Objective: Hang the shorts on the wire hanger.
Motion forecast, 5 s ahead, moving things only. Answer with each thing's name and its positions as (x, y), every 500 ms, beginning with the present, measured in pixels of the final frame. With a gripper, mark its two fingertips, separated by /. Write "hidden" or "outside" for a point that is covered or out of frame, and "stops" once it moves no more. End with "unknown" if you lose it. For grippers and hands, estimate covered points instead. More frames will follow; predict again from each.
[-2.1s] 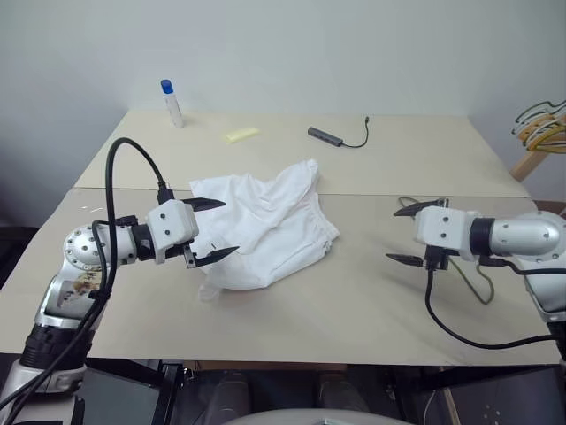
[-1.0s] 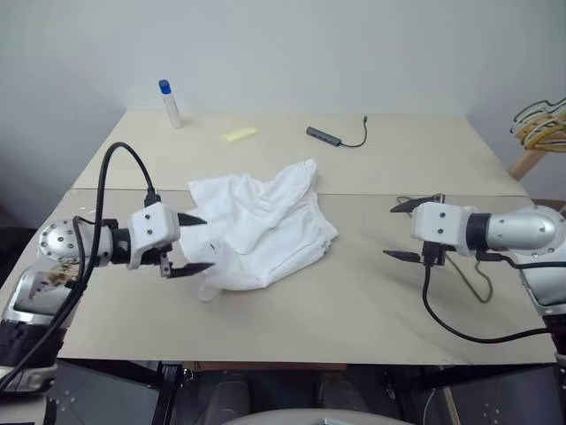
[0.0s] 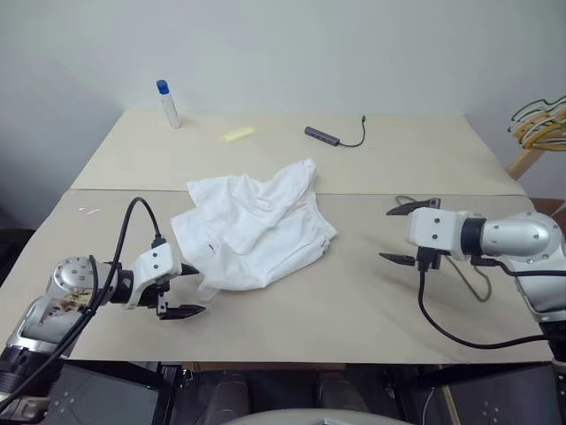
white shorts: (258, 227) (256, 227) (250, 229) (242, 231) (242, 236) (254, 243) (260, 233) (262, 208) (262, 213) (254, 247) (253, 258)
green wire hanger: (453, 239) (453, 239) (447, 237) (441, 234) (440, 233) (444, 236) (439, 233) (433, 231) (437, 231) (444, 236) (442, 235)
left gripper: (201, 272)/(207, 308) (209, 285)/(213, 288) (192, 292)/(195, 295) (175, 297)/(179, 299) (169, 300)/(173, 303) (167, 309)/(171, 313) (164, 290)/(167, 294) (162, 259)/(165, 263) (163, 289)/(165, 294) (158, 334)/(156, 350) (180, 285)/(172, 341)
right gripper: (386, 213)/(378, 253) (385, 213)/(378, 253) (350, 218)/(348, 254) (316, 224)/(320, 253) (314, 238)/(318, 256) (337, 263)/(337, 268) (342, 245)/(342, 251) (339, 214)/(339, 219) (339, 236)/(339, 242) (348, 273)/(351, 287) (375, 244)/(378, 283)

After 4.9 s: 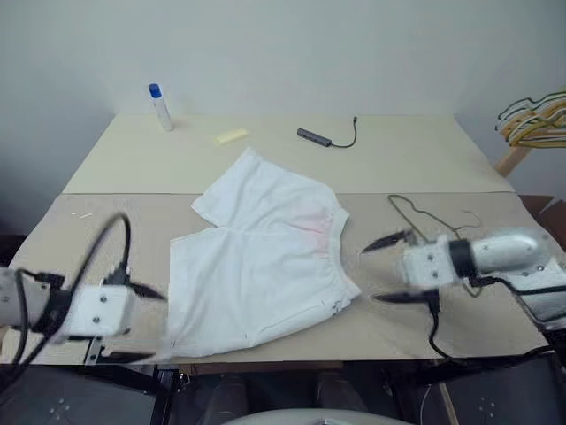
white shorts: (255, 257) (249, 261) (249, 261) (249, 261) (251, 261) (256, 260) (255, 260) (252, 261) (249, 262) (244, 263) (244, 263)
green wire hanger: (444, 236) (434, 233) (434, 233) (434, 233) (415, 185) (344, 151) (297, 149) (304, 151) (298, 158) (290, 164) (279, 148)
left gripper: (167, 299)/(156, 355) (231, 230)/(237, 282) (240, 230)/(246, 284) (241, 231)/(247, 285) (257, 198)/(281, 230) (263, 169)/(289, 174) (277, 158)/(287, 158) (281, 165)/(297, 172) (279, 159)/(288, 162) (272, 160)/(278, 161) (258, 145)/(264, 147)
right gripper: (361, 252)/(371, 297) (432, 212)/(408, 230) (427, 243)/(409, 251) (424, 250)/(422, 253) (411, 209)/(409, 213) (349, 191)/(345, 194) (311, 196)/(307, 199) (315, 196)/(312, 200) (310, 204)/(307, 207) (306, 209)/(302, 212) (335, 177)/(321, 195)

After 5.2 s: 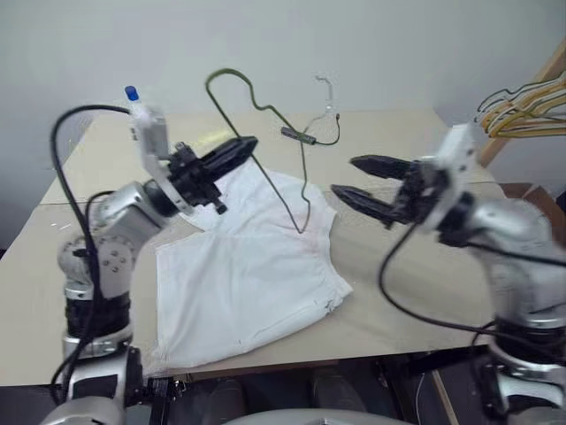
green wire hanger: (274, 140) (242, 117) (241, 113) (242, 112) (255, 101) (313, 129) (381, 228) (397, 261) (397, 263) (385, 260) (373, 248)
left gripper: (252, 137)/(258, 140) (198, 119)/(204, 122) (190, 115)/(196, 119) (193, 114)/(199, 118) (211, 135)/(216, 148) (235, 191)/(240, 224) (241, 232)/(247, 274) (246, 241)/(251, 285) (248, 246)/(252, 290) stops
right gripper: (349, 160)/(331, 187) (345, 219)/(344, 235) (312, 229)/(317, 246) (301, 233)/(302, 243) (300, 226)/(297, 230) (337, 235)/(334, 238) (403, 292)/(400, 295) (421, 314)/(418, 318) (420, 316)/(418, 320) (412, 314)/(409, 317) (401, 300)/(398, 303)

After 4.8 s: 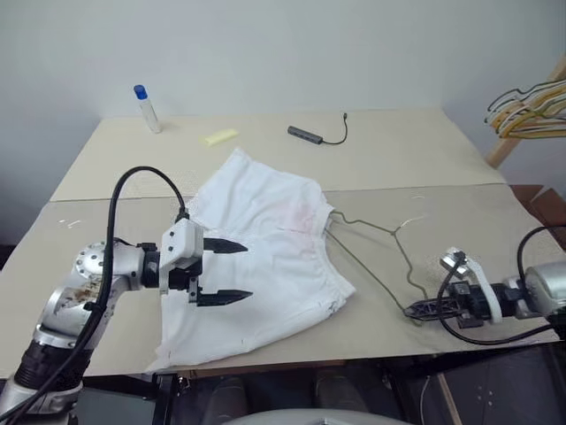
white shorts: (249, 260) (255, 255) (261, 249) (264, 245) (249, 265) (241, 269) (238, 269) (232, 269) (230, 267) (234, 265) (246, 260)
green wire hanger: (376, 258) (369, 233) (362, 208) (337, 172) (282, 194) (269, 200) (267, 203) (259, 193) (253, 176) (252, 178) (250, 186)
left gripper: (249, 250)/(254, 294) (249, 246)/(255, 290) (249, 243)/(255, 286) (236, 179)/(244, 226) (220, 141)/(221, 192) (229, 182)/(224, 214) (218, 189)/(226, 205) (211, 179)/(221, 195) (204, 165)/(215, 181) (202, 166)/(214, 182) (197, 173)/(210, 189)
right gripper: (406, 309)/(403, 313) (393, 285)/(390, 289) (380, 262)/(378, 265) (371, 229)/(368, 233) (336, 236)/(334, 240) (327, 237)/(325, 240) (327, 230)/(325, 238) (343, 212)/(335, 234) (347, 223)/(336, 243) (322, 233)/(315, 243) (339, 223)/(337, 227)

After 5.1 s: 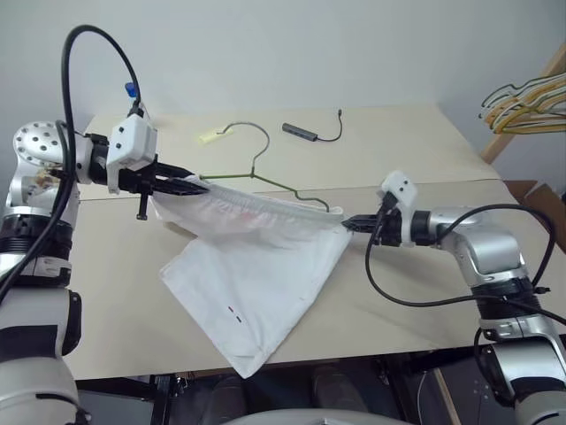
white shorts: (249, 259) (257, 255) (263, 249) (266, 245) (266, 243) (266, 240) (302, 228) (385, 215) (459, 215) (501, 224) (508, 230)
green wire hanger: (249, 188) (253, 186) (255, 184) (259, 180) (264, 175) (269, 171) (328, 158) (451, 146) (527, 142) hidden hidden
left gripper: (196, 174)/(210, 190) (201, 175)/(214, 190) (204, 174)/(217, 188) (208, 168)/(220, 186) (212, 154)/(222, 180) (216, 140)/(224, 175) (210, 105)/(227, 152) (229, 106)/(247, 151) (249, 104)/(267, 149) (256, 106)/(274, 152) (256, 112)/(274, 161)
right gripper: (342, 221)/(341, 224) (335, 206)/(332, 212) (321, 189)/(317, 199) (316, 182)/(310, 201) (316, 185)/(308, 200) (315, 188)/(307, 199) (362, 188)/(354, 194) (457, 184)/(452, 188) (525, 163)/(519, 168) (544, 139)/(538, 144) outside

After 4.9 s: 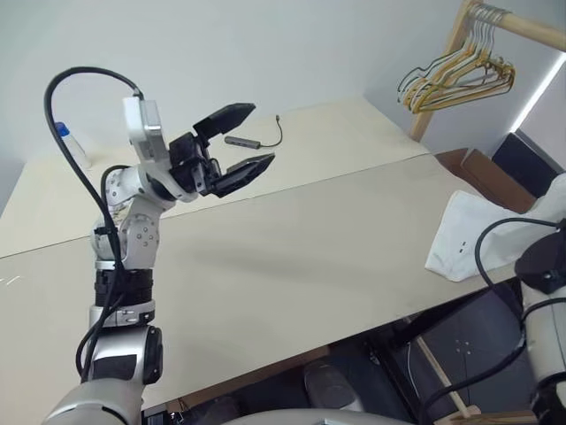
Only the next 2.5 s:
white shorts: (508, 230) (508, 233) (508, 236) (514, 245) (539, 277) (560, 303)
left gripper: (256, 106)/(275, 155) (254, 123)/(272, 171) (251, 138)/(270, 182) (232, 166)/(253, 206) (194, 197)/(221, 231) (163, 220)/(196, 249)

